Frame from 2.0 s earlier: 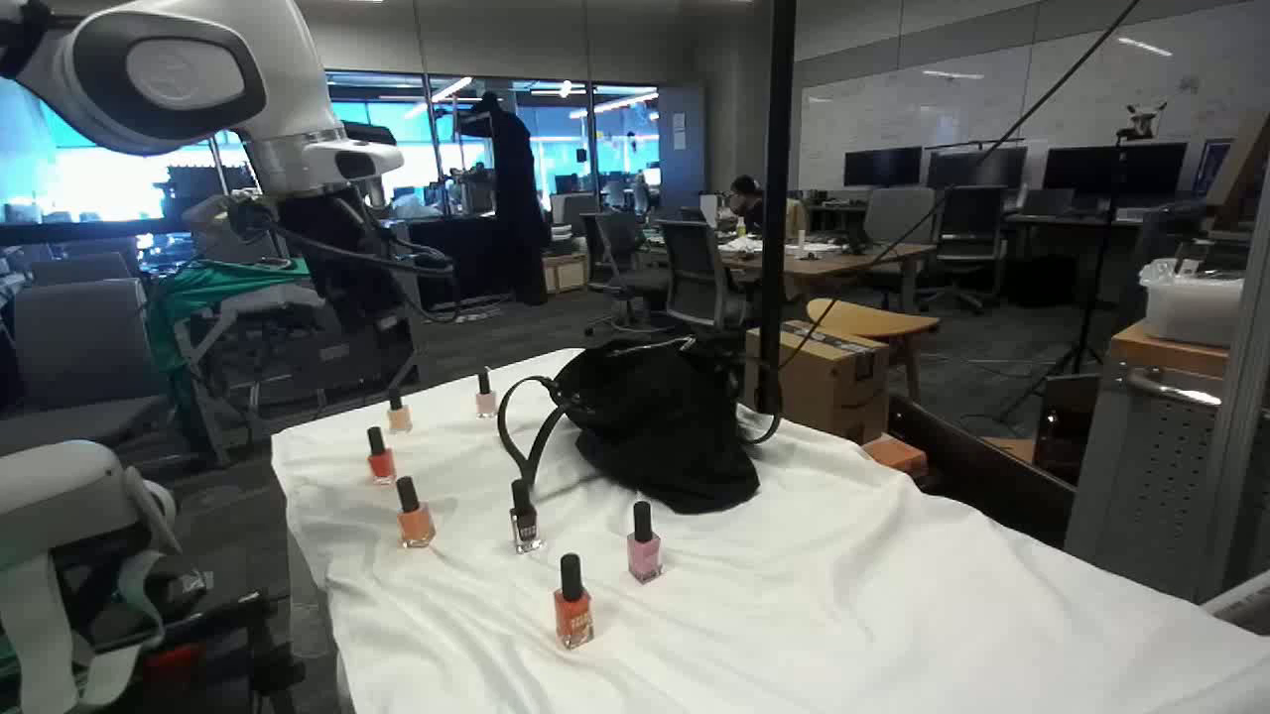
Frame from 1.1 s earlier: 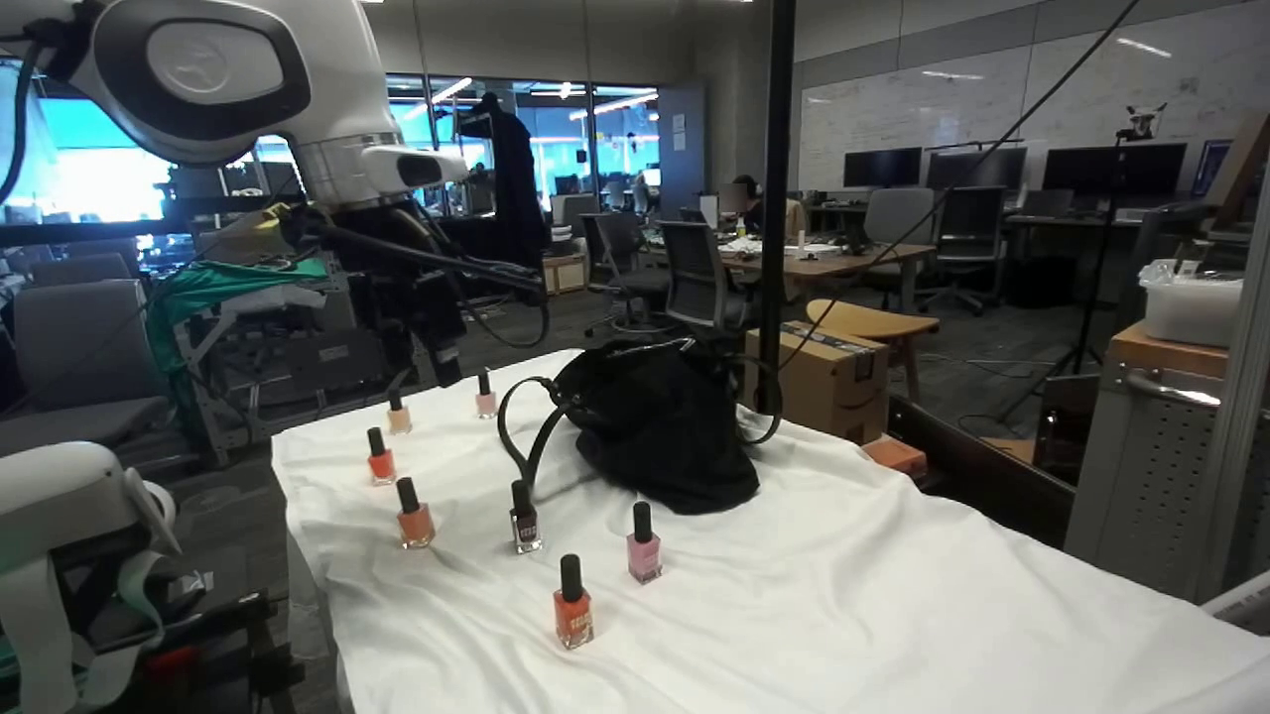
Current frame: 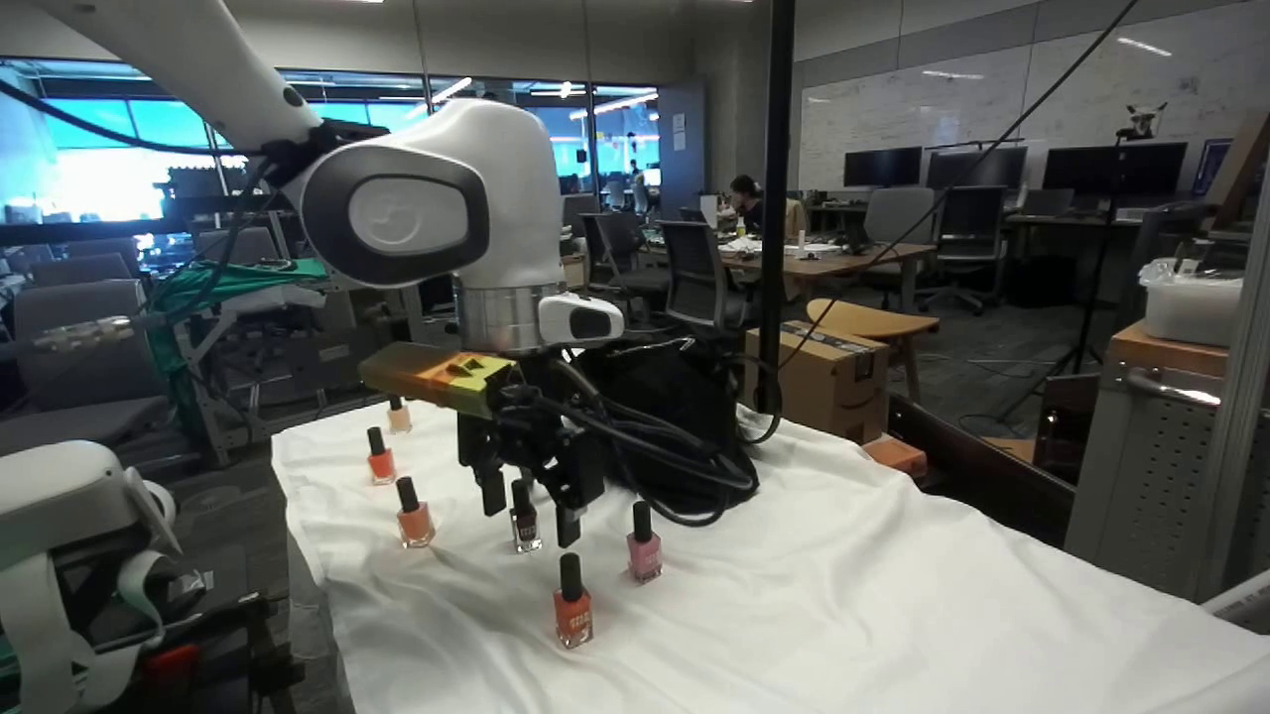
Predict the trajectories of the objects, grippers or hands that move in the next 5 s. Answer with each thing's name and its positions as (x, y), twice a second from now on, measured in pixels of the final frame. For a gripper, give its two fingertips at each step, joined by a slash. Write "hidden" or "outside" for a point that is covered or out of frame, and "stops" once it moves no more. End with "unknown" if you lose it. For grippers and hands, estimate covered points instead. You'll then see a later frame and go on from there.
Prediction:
red-orange nail polish bottle: (574, 603) (574, 603) (574, 603) (574, 603) (574, 603) (579, 605) (581, 596) (599, 513) (609, 405) (613, 347) hidden
gripper: (568, 540)/(498, 513) (602, 586)/(528, 556) (617, 627)/(540, 593) (625, 639)/(547, 605) (626, 638)/(550, 604) (607, 637)/(564, 619) (604, 631)/(570, 618) (627, 545)/(593, 542) (637, 410)/(609, 419) (644, 350)/(621, 363) (676, 357)/(654, 369)

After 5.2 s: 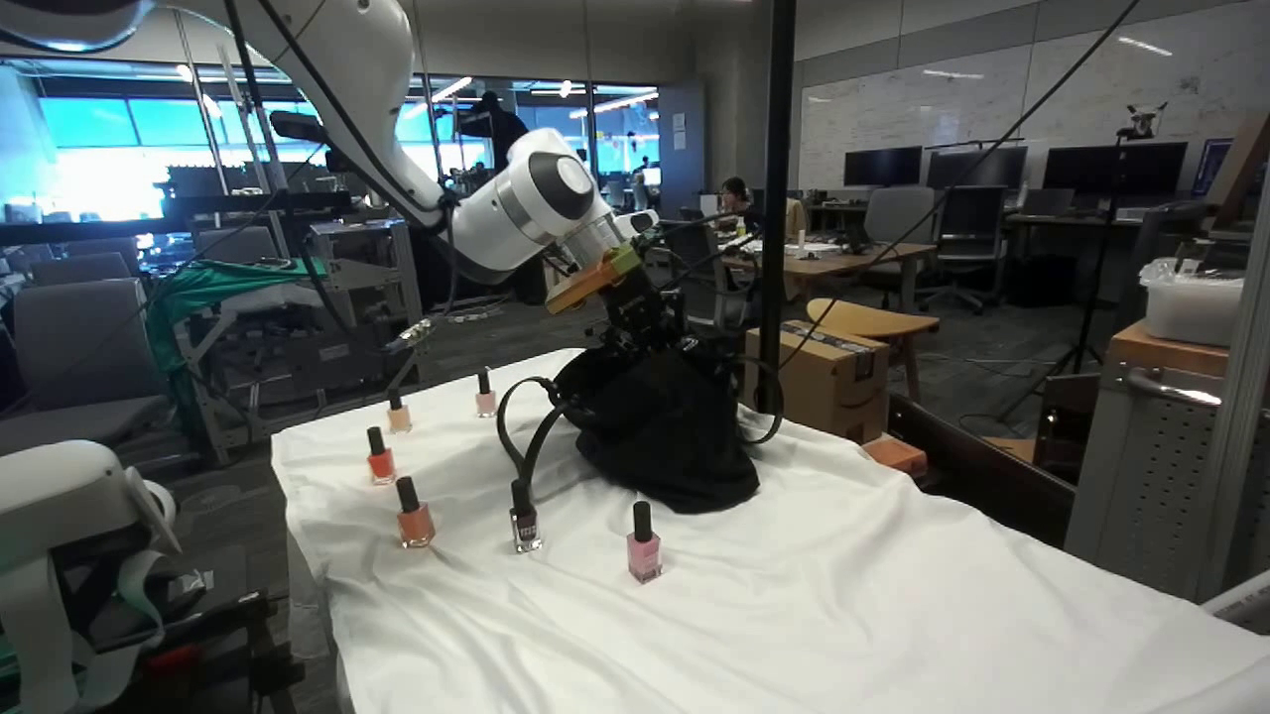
gripper: (688, 364)/(665, 375) (704, 360)/(659, 379) (678, 348)/(624, 363) (632, 347)/(574, 356) (610, 415)/(551, 413) (617, 480)/(558, 468) (625, 522)/(566, 505) (630, 559)/(571, 537) (649, 557)/(589, 536) (667, 539)/(603, 525) (670, 543)/(598, 537)

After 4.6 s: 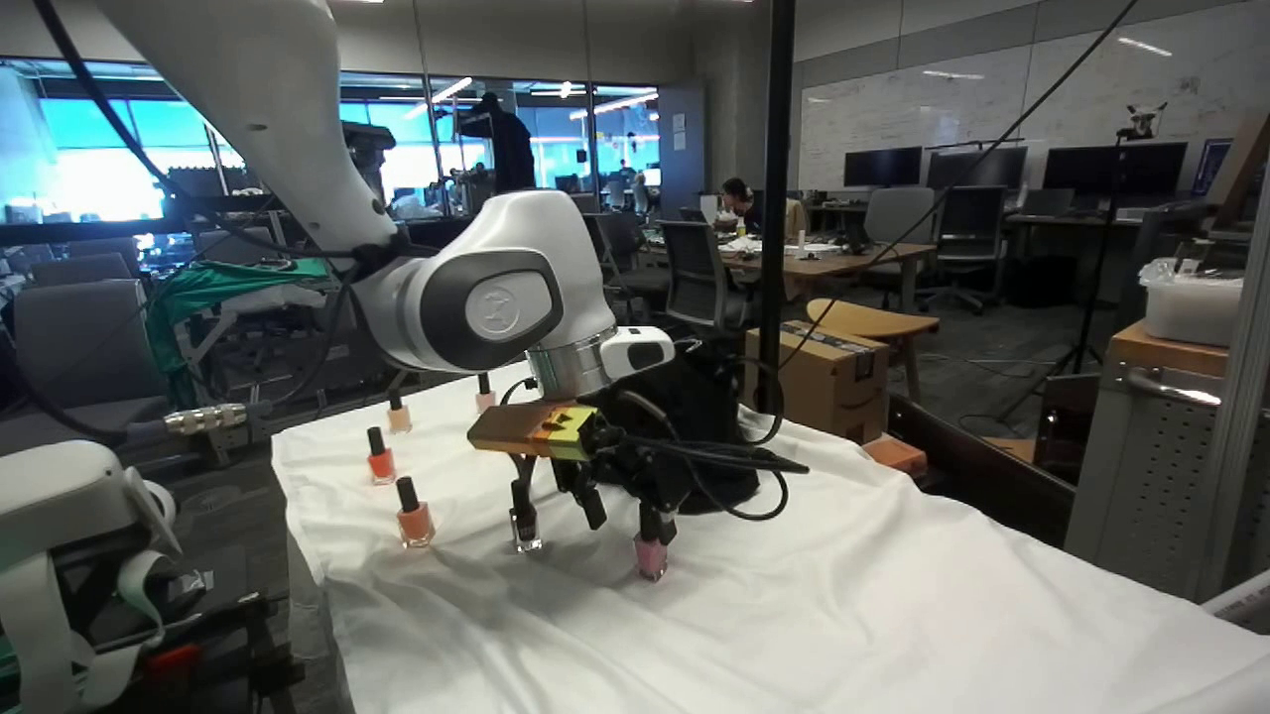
pink nail polish bottle: (651, 543) (651, 543) (651, 542) (652, 527) (652, 513) (646, 482) (604, 386) (571, 309) (580, 317) (595, 347) hidden
gripper: (667, 538)/(601, 525) (673, 546)/(599, 541) (692, 554)/(617, 550) (682, 564)/(637, 562) (680, 566)/(647, 566) (678, 497)/(647, 504) (636, 363)/(610, 377) (596, 312)/(574, 327) (607, 326)/(585, 339) (625, 361)/(603, 372) (659, 357)/(635, 369)

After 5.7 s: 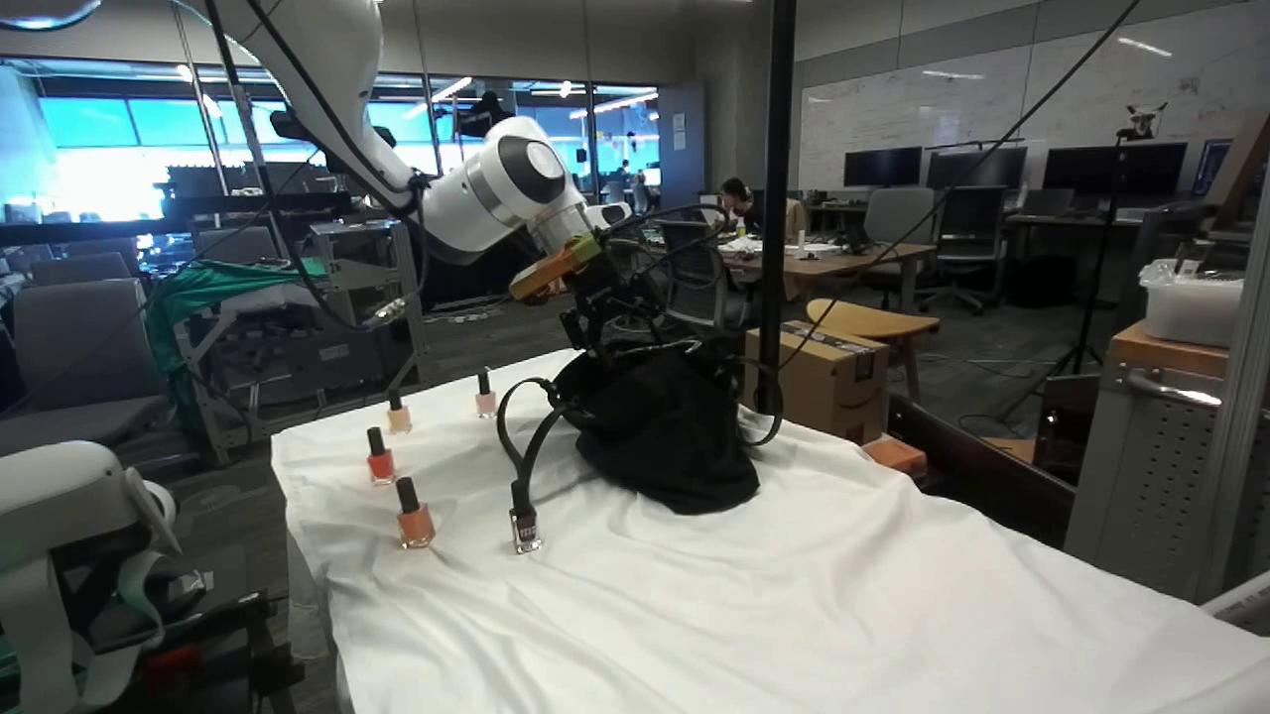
dark nail polish bottle: (524, 518) (524, 518) (524, 518) (524, 518) (524, 518) (524, 518) (524, 518) (524, 518) (524, 517) (522, 512) (523, 479)
gripper: (665, 342)/(615, 366) (597, 339)/(547, 354) (543, 365)/(496, 367) (541, 419)/(502, 407) (541, 471)/(506, 448) (528, 512)/(497, 480) (537, 542)/(503, 510) (556, 540)/(518, 511) (548, 541)/(519, 519) (538, 538)/(517, 525) (539, 507)/(516, 499)

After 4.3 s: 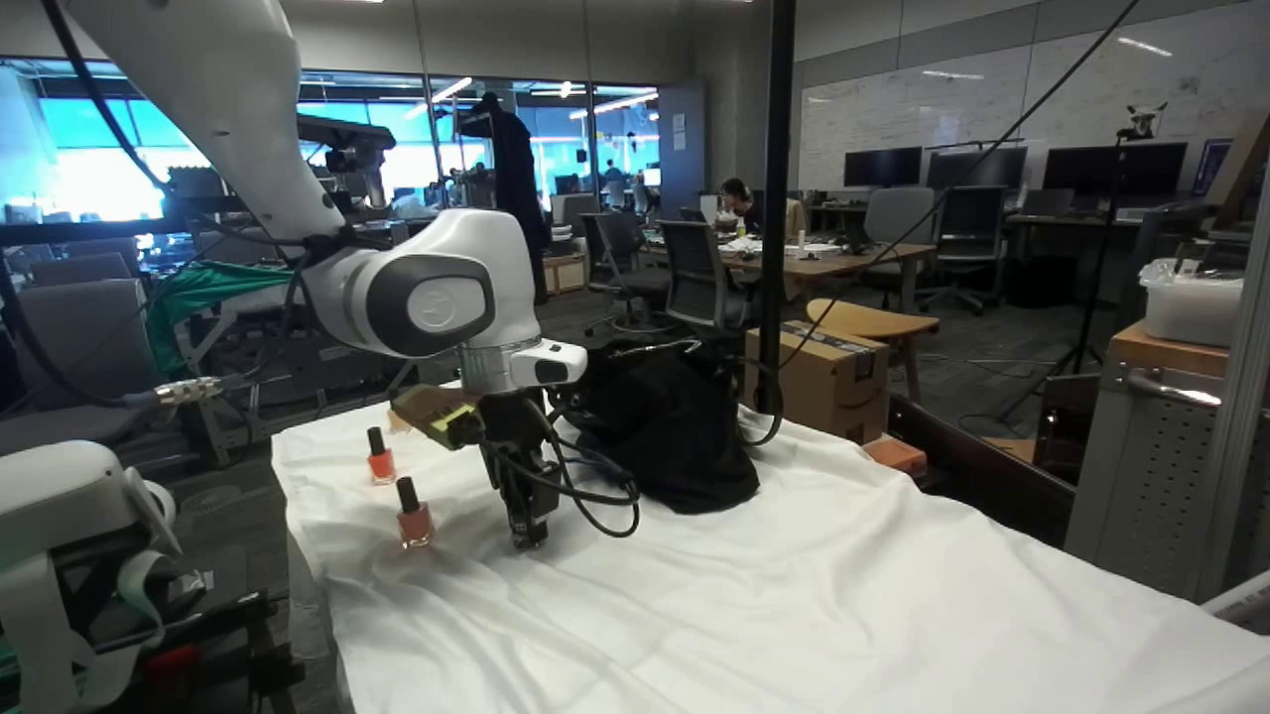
dark nail polish bottle: (524, 516) (518, 505) (537, 416) (562, 331) hidden hidden hidden hidden hidden hidden hidden
gripper: (540, 538)/(520, 525) (535, 530)/(513, 519) (556, 433)/(533, 432) (585, 338)/(562, 345) (619, 324)/(596, 334) (651, 343)/(628, 352) (677, 338)/(635, 356) (637, 333)/(592, 349) (554, 344)/(510, 352) (477, 386)/(446, 379) (439, 430)/(424, 413)

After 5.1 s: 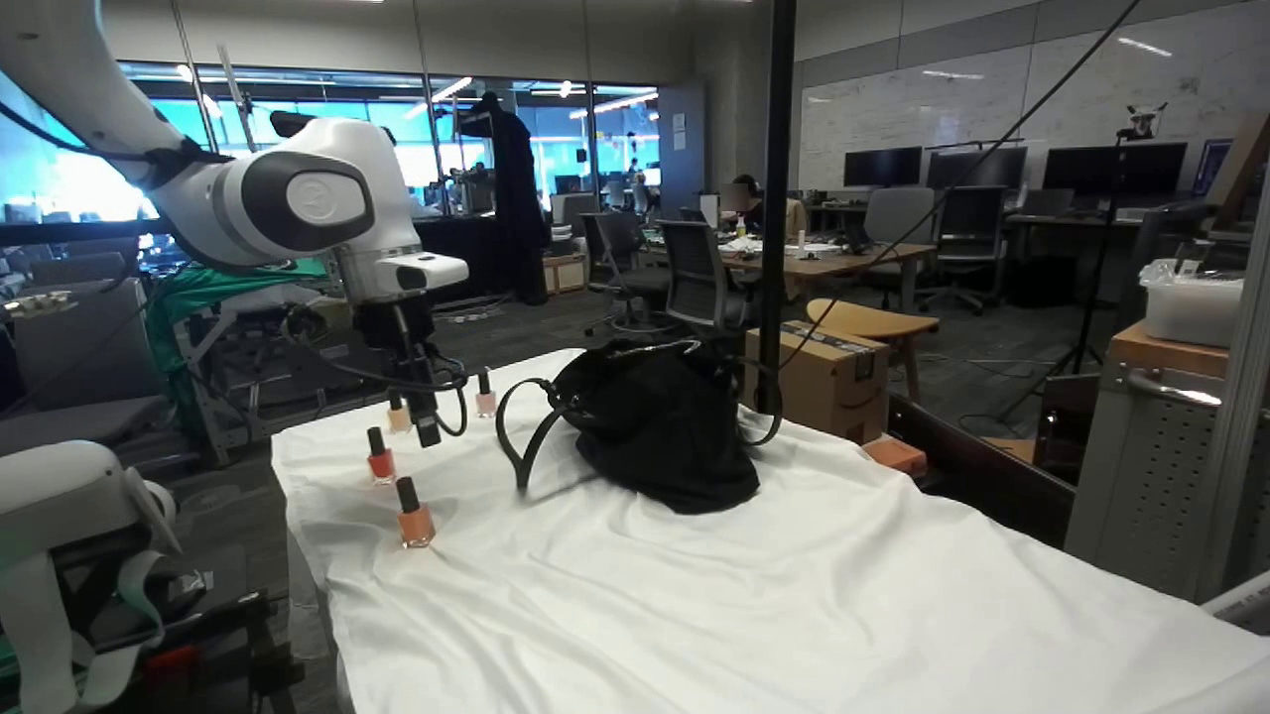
peach nail polish bottle: (413, 516) (413, 516) (413, 516) (413, 515) (414, 514) (415, 514) (415, 514) (433, 485) (491, 415) (570, 346) (617, 346)
gripper: (434, 441)/(422, 421) (418, 479)/(414, 451) (414, 509)/(413, 475) (421, 537)/(421, 498) (427, 536)/(427, 496) (429, 536)/(429, 505) (431, 534)/(431, 516) (438, 521)/(436, 507) (507, 430)/(500, 424) (598, 349)/(586, 352) (649, 353)/(634, 356)

